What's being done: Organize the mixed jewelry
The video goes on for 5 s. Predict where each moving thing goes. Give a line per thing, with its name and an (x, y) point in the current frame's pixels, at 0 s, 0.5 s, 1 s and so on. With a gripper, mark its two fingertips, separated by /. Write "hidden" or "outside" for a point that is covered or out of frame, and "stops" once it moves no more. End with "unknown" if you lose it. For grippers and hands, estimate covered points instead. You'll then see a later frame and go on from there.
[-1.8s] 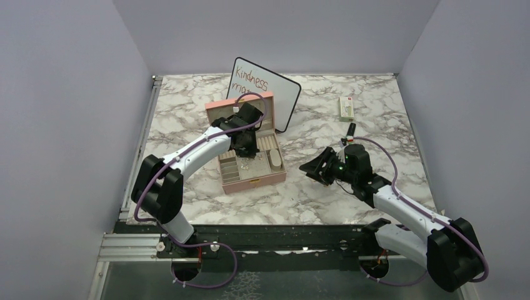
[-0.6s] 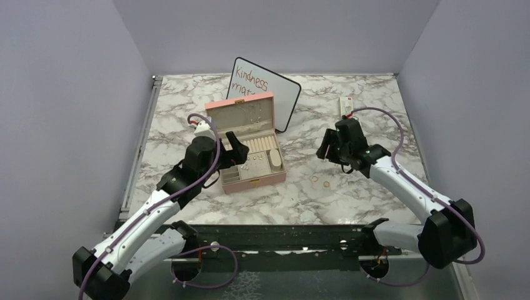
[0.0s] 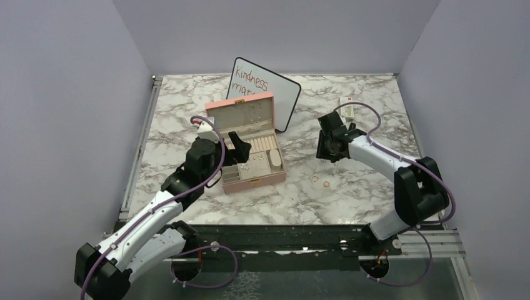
tiny stud earring: (325, 162) (325, 162) (322, 161) (315, 156) (293, 153) (283, 149) (284, 147) (286, 147) (287, 148) (284, 148) (268, 155)
robot's left gripper: (228, 146)/(250, 144) (229, 147)/(250, 145) (231, 148)/(249, 146) (235, 148)/(256, 147) (254, 143)/(269, 146) (269, 142)/(278, 147) (281, 148)/(286, 151) (286, 148)/(288, 149) (287, 148)/(287, 149) (284, 148)/(284, 148) (266, 148)/(266, 148)
robot's right gripper: (320, 156)/(327, 157) (323, 159)/(325, 159) (324, 157)/(324, 157) (316, 154)/(316, 154) (291, 154)/(291, 154) (284, 145)/(284, 145) (286, 147)/(286, 147) (286, 146)/(286, 146) (287, 147)/(287, 147) (288, 142)/(286, 151) (292, 152)/(293, 163)

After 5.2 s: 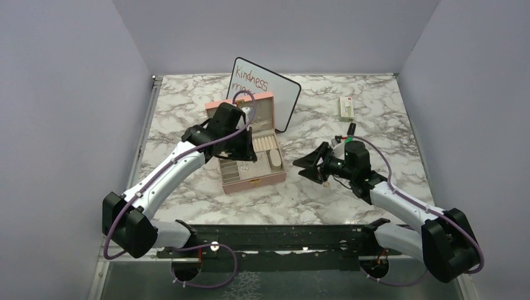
robot's left gripper: (256, 159)/(256, 159) (247, 167)/(247, 167) (252, 163)/(252, 163) (251, 163)/(251, 163) (251, 163)/(251, 163) (251, 163)/(251, 163) (251, 164)/(252, 164) (251, 163)/(254, 164) (250, 158)/(257, 158) (247, 143)/(265, 145) (249, 143)/(269, 145)
robot's right gripper: (294, 162)/(299, 172) (295, 172)/(302, 179) (296, 173)/(302, 180) (296, 172)/(303, 179) (297, 172)/(303, 179) (297, 172)/(303, 179) (297, 172)/(303, 179) (297, 172)/(303, 179) (299, 168)/(306, 174) (329, 152)/(342, 159) (340, 162)/(347, 165)

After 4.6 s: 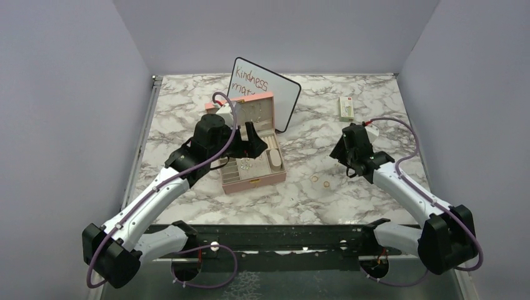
tiny stud earring: (341, 172) (341, 172) (341, 172) (341, 172) (338, 169) (326, 155) (305, 148) (297, 147) stops
robot's left gripper: (247, 144)/(267, 145) (249, 143)/(269, 145) (250, 142)/(269, 144) (250, 143)/(270, 145) (251, 143)/(270, 144) (255, 144)/(273, 144) (265, 151)/(279, 147) (281, 153)/(290, 147) (293, 150)/(297, 145) (297, 146)/(298, 143) (298, 147)/(299, 145)
robot's right gripper: (334, 152)/(347, 159) (341, 163)/(347, 166) (338, 161)/(342, 163) (337, 160)/(341, 161) (339, 160)/(339, 160) (329, 149)/(329, 149) (305, 144)/(305, 144) (299, 146)/(299, 146) stops

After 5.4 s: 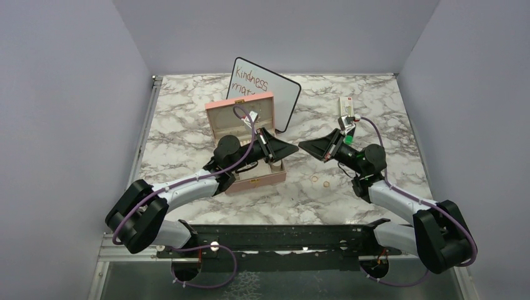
tiny stud earring: (298, 148) (295, 152) (282, 159) (258, 166) stops
robot's left gripper: (298, 147)/(298, 147) (296, 150)/(296, 150) (283, 156)/(283, 156) (254, 167)/(254, 167) stops
robot's right gripper: (299, 143)/(299, 143) (300, 144)/(299, 146) (302, 151)/(302, 155) (302, 165)/(305, 170) (303, 172)/(306, 176) stops

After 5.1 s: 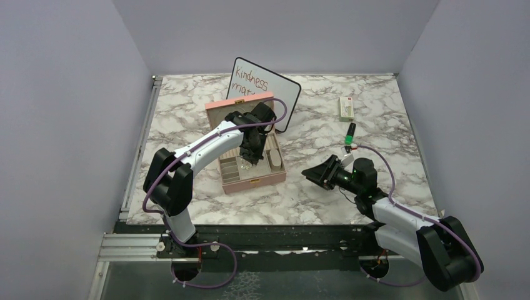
robot's left gripper: (255, 163)/(255, 163) (255, 163)/(255, 163) (255, 164)/(255, 164) (255, 164)/(255, 164) (256, 165)/(256, 165) (254, 164)/(256, 165) (253, 163)/(258, 164) (244, 156)/(260, 159) (221, 161)/(241, 156) (210, 156)/(230, 148) (210, 155)/(231, 148)
robot's right gripper: (303, 172)/(306, 176) (303, 172)/(306, 176) (303, 172)/(306, 176) (303, 172)/(306, 177) (303, 172)/(306, 177) (303, 172)/(306, 177) (303, 172)/(306, 177) (299, 164)/(303, 167) (262, 165)/(266, 165) (252, 165)/(254, 165) (253, 163)/(254, 163)

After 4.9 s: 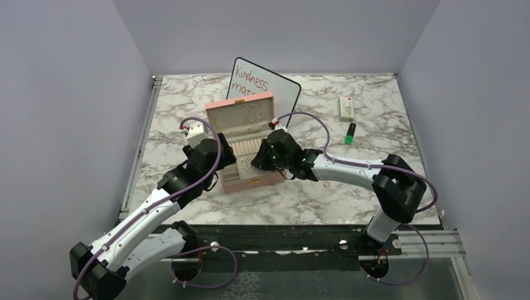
robot's left gripper: (210, 155)/(231, 148) (210, 155)/(230, 148) (210, 155)/(232, 148) (221, 147)/(245, 146) (234, 151)/(256, 152) stops
robot's right gripper: (252, 163)/(253, 163) (253, 162)/(255, 162) (255, 158)/(261, 158) (296, 150)/(307, 153) (322, 180)/(329, 184) (325, 185)/(331, 188) (325, 184)/(331, 186) (325, 178)/(331, 180) (325, 177)/(329, 178) (324, 179)/(328, 180) (324, 180)/(324, 180)

